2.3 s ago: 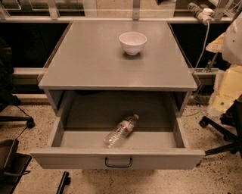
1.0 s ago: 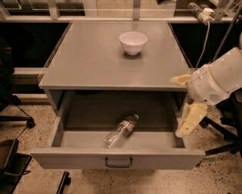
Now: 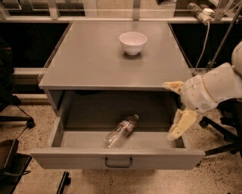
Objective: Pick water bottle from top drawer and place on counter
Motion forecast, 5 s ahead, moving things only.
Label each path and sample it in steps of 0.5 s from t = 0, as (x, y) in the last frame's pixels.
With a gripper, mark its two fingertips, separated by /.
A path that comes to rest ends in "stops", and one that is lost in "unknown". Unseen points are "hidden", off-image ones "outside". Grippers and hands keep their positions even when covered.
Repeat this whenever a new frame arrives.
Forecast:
robot gripper with yellow fingers: (163, 85)/(170, 138) (155, 90)/(158, 138) (147, 94)/(145, 139) (145, 95)/(142, 138) (143, 94)/(139, 135) (140, 95)/(133, 134) (136, 96)/(127, 135) (132, 98)/(124, 135) (130, 98)/(122, 136) stops

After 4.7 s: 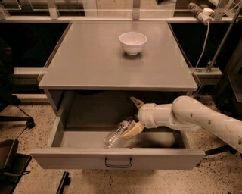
clear plastic water bottle: (121, 131) (120, 131) (119, 131) (119, 130) (118, 125) (117, 124) (117, 124) (118, 124) (122, 128) (126, 129) (129, 114)
robot gripper with yellow fingers: (131, 97)/(122, 137) (130, 99)/(121, 138) (130, 100)/(120, 139) (128, 103)/(119, 138) (124, 110)/(118, 130) (123, 112)/(118, 126) (122, 113)/(118, 125) (122, 114)/(119, 126) (128, 117)/(123, 130) (134, 119)/(129, 134) (139, 101)/(133, 119)

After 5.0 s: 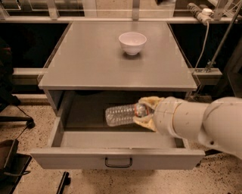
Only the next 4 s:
clear plastic water bottle: (129, 114) (129, 113) (131, 97) (132, 72) (128, 48) (124, 46) (125, 50) (125, 52) (125, 56)
robot gripper with yellow fingers: (139, 101)/(133, 119) (138, 100)/(133, 118) (140, 82)/(136, 102) (140, 56)/(138, 76) (135, 32)/(133, 51) (131, 30)/(130, 49) (131, 36)/(129, 53) (131, 34)/(129, 53) (133, 29)/(128, 55)

